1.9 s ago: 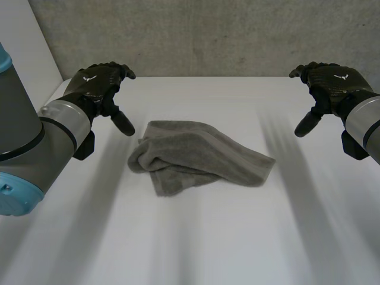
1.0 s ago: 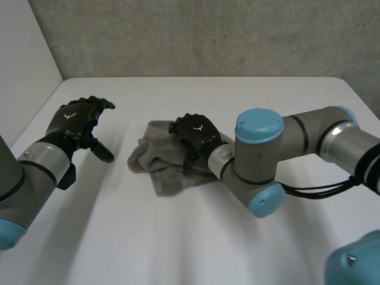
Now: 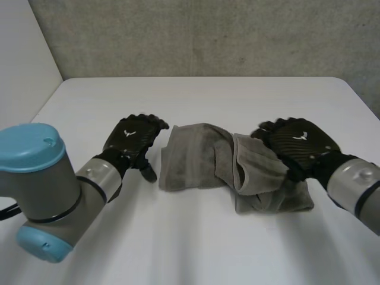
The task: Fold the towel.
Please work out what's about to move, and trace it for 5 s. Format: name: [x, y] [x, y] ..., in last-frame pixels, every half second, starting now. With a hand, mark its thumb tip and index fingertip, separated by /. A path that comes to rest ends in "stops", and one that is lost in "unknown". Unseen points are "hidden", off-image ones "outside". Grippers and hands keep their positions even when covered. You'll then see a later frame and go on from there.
gray towel: [233, 169] [233, 170] [229, 173] [229, 173] [226, 175] [224, 177] [222, 178] [173, 69] [178, 107] [187, 151] [183, 152]
left robot hand: [154, 179]/[168, 128] [173, 165]/[188, 122] [204, 164]/[223, 121] [205, 155]/[213, 140] [177, 161]/[184, 147] [150, 166]/[156, 154] [122, 172]/[127, 162] outside outside [102, 166]/[106, 154] [88, 159]/[93, 148]
right robot hand: [284, 183]/[252, 136] [254, 196]/[233, 166] [271, 210]/[253, 191] [275, 205]/[259, 189] [269, 195]/[253, 180] [263, 185]/[246, 172] [256, 175]/[239, 164] outside outside [260, 184]/[246, 165] [262, 185]/[247, 164]

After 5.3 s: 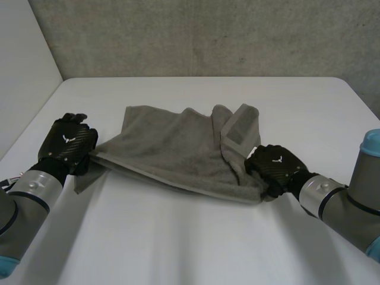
gray towel: [182, 153] [181, 154] [177, 153] [174, 150] [169, 148] [170, 146] [189, 167] [191, 167] stops
left robot hand: [88, 160]/[93, 149] [84, 157]/[88, 147] [81, 156]/[85, 146] [77, 155]/[82, 145] [74, 153]/[79, 143] [78, 141]/[82, 130] [85, 154]/[91, 144] [91, 128]/[96, 119] [95, 121]/[101, 111] [98, 123]/[104, 114] [99, 136]/[105, 126]
right robot hand: [264, 193]/[248, 169] [259, 216]/[239, 183] [239, 197]/[226, 177] [238, 184]/[228, 164] [248, 166]/[238, 146] [274, 150]/[262, 136] [278, 176]/[261, 150] [271, 210]/[246, 188] [270, 219]/[244, 194] [270, 219]/[246, 193] [269, 221]/[247, 197]

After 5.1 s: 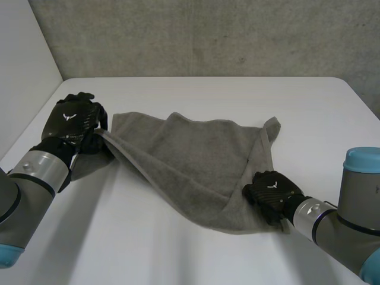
gray towel: [194, 167] [194, 167] [194, 167] [194, 164] [195, 160] [199, 162] [201, 142] [189, 53] [199, 97] [209, 140] [213, 155]
left robot hand: [99, 139]/[105, 129] [101, 139]/[106, 129] [103, 139]/[108, 129] [113, 146]/[118, 136] [123, 153]/[129, 143] [126, 160]/[131, 150] [123, 166]/[129, 156] outside outside [139, 148]/[145, 138] [138, 150]/[145, 140]
right robot hand: [269, 221]/[248, 198] [264, 217]/[234, 184] [242, 205]/[227, 191] [246, 205]/[229, 181] [250, 206]/[230, 171] [263, 200]/[244, 173] [277, 192]/[262, 181] outside outside [290, 161]/[271, 119] [285, 200]/[265, 150]

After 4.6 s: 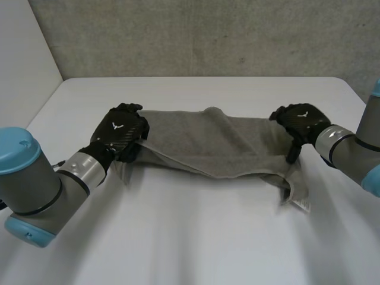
gray towel: [211, 149] [213, 156] [214, 159] [214, 156] [212, 152] [209, 150] [208, 138] [205, 149] [201, 157] [196, 143] [192, 115]
left robot hand: [139, 148]/[145, 138] [138, 150]/[144, 140] [137, 154]/[144, 145] [133, 151]/[140, 141] [128, 148]/[134, 138] [120, 144]/[126, 134] [99, 121]/[106, 111] [98, 151]/[103, 137] [101, 178]/[105, 162] [98, 162]/[102, 147] [90, 119]/[95, 106]
right robot hand: [290, 161]/[271, 119] [284, 210]/[263, 157] [287, 235]/[268, 180] [303, 203]/[291, 152] [312, 197]/[302, 159] [320, 184]/[313, 164] [333, 137]/[321, 122] [322, 148]/[311, 135] [322, 154]/[313, 142] [331, 128]/[323, 116] [318, 107]/[309, 93]

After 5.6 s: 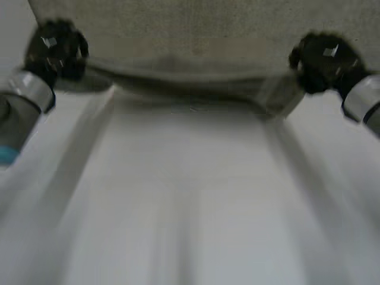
gray towel: [187, 82] [192, 103] [198, 123] [203, 144] [199, 152] [197, 158] [197, 161] [197, 161] [197, 161] [248, 166] [218, 169]
left robot hand: [81, 66]/[85, 56] [73, 90]/[78, 80] [65, 114]/[70, 104] [57, 138]/[62, 128] [81, 132]/[86, 122] [100, 131]/[106, 116] [94, 147]/[107, 106] [88, 152]/[97, 103] [97, 169]/[106, 119] stops
right robot hand: [302, 81]/[293, 65] [318, 103]/[309, 89] [335, 126]/[325, 113] [351, 148]/[341, 137] [327, 144]/[317, 132] [308, 143]/[296, 124] [309, 155]/[291, 114] [311, 176]/[292, 133] [314, 183]/[304, 168] outside [199, 137]/[186, 117]

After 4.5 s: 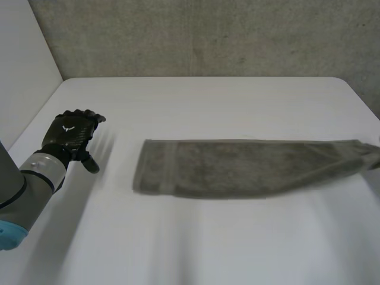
gray towel: [248, 166] [218, 169] [217, 168] [215, 168] [215, 168] [215, 167] [222, 170] [210, 170] [206, 170] stops
left robot hand: [96, 171]/[105, 119] [96, 171]/[105, 119] [121, 171]/[133, 119] [146, 172]/[161, 118] [151, 170]/[167, 115] [151, 171]/[166, 116] [147, 167]/[162, 112] [139, 163]/[151, 108] stops
right robot hand: outside [199, 137]/[186, 117] [232, 163]/[219, 144] [266, 189]/[251, 171] [289, 217]/[267, 172] [283, 197]/[270, 172] [284, 164]/[274, 149] [195, 192]/[175, 169] [226, 176]/[195, 137] [214, 178]/[191, 148] [199, 178]/[181, 154]

